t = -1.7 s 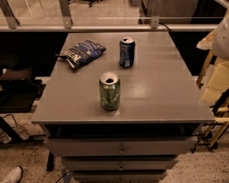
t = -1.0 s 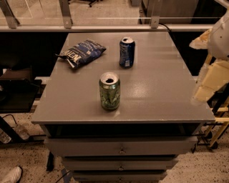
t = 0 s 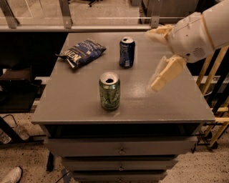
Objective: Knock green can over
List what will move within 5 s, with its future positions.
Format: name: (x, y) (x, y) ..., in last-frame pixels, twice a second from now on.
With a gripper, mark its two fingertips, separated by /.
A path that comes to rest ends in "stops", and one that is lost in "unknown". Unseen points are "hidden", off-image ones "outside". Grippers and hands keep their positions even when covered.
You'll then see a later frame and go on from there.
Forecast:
green can: (110, 91) (110, 91) (110, 91) (110, 91) (110, 91) (110, 91) (110, 91) (110, 91) (109, 92) (111, 89) (118, 81)
robot gripper: (145, 35)/(148, 90) (139, 42)/(142, 96) (133, 50)/(137, 102) (128, 55)/(133, 105) (123, 57)/(128, 105) (115, 59)/(121, 106) (109, 63)/(117, 109) (104, 68)/(111, 110) (102, 75)/(106, 105) (104, 76)/(105, 99) (109, 70)/(113, 91)

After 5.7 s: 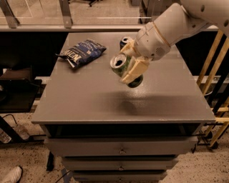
green can: (127, 70) (126, 75) (125, 80) (123, 84) (120, 86) (118, 86) (117, 85) (117, 85) (116, 87) stops
robot gripper: (116, 61)/(122, 81) (116, 68)/(122, 87) (116, 74)/(121, 92) (115, 79)/(120, 96) (113, 80)/(118, 99) (112, 81)/(115, 100) (111, 80)/(114, 99) (111, 78)/(114, 100) (111, 70)/(117, 104) (113, 63)/(122, 106) (120, 61)/(129, 104)

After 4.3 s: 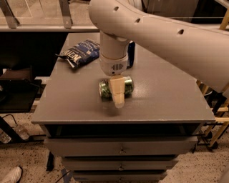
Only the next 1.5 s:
robot gripper: (111, 64)/(120, 106) (118, 62)/(126, 104) (125, 59)/(133, 103) (137, 61)/(144, 106)

